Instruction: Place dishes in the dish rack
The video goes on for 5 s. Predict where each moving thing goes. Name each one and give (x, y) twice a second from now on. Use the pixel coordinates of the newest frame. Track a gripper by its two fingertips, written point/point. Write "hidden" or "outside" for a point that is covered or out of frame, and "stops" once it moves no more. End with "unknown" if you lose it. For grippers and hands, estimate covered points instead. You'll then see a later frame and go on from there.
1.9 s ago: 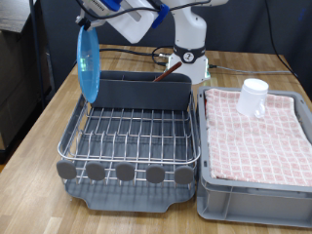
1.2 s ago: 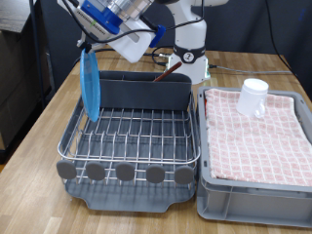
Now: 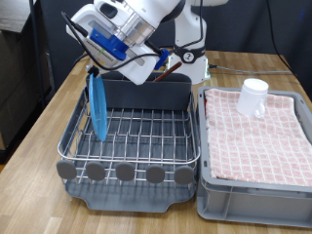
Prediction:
blue plate: (98, 106) (101, 112) (104, 115) (100, 120) (98, 123) stops
gripper: (90, 74)/(91, 75) (93, 80)/(94, 81) (97, 84)/(97, 85) (97, 87)/(98, 88) (91, 85)/(110, 94) (90, 83)/(123, 94) (91, 63)/(127, 72) (108, 60)/(144, 67) (152, 58)/(190, 64) (176, 64)/(214, 69) (204, 55)/(241, 59)

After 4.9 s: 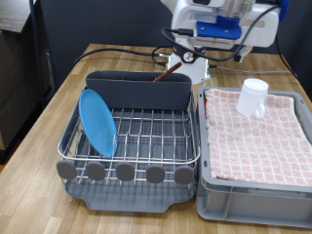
white mug: (253, 98) (253, 98) (253, 98) (253, 98) (253, 98) (253, 98) (253, 98) (253, 98) (252, 98) (251, 98) (250, 91)
gripper: (196, 56)/(233, 61) (231, 53)/(267, 59) (251, 53)/(286, 58) (258, 67)/(291, 71) (256, 95)/(286, 96) (254, 100)/(284, 101) (249, 106)/(276, 105) (245, 109)/(272, 108) (251, 110)/(263, 110) (254, 110)/(257, 110) (254, 103)/(256, 103)

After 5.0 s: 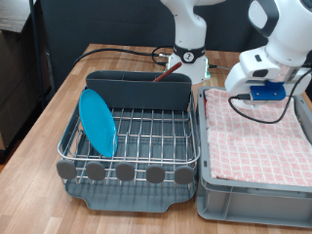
white mug: (250, 91) (248, 81) (239, 80) (230, 81) (221, 85) (212, 89) (205, 102) (198, 121) (192, 140) (192, 150) (193, 157)
gripper: (254, 103)/(256, 103) (254, 92)/(256, 93) (247, 90)/(249, 91) (228, 84)/(231, 85) (217, 90)/(220, 92) (216, 95)/(219, 96) (209, 110)/(213, 111) (202, 134)/(206, 135) (195, 150)/(198, 150) (191, 159)/(195, 160) (197, 167)/(201, 167)

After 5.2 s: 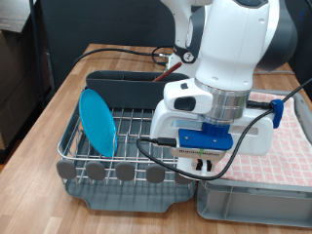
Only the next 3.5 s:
white mug: (194, 160) (192, 163) (183, 165) (183, 169) (183, 175) (183, 181) (184, 186) (184, 190)
gripper: (199, 169)/(203, 169) (195, 172)/(199, 172) (183, 172)/(187, 173) (182, 176)/(186, 176) (182, 182)/(185, 182) (181, 184)/(184, 185) (173, 179)/(202, 182) (172, 162)/(216, 166)

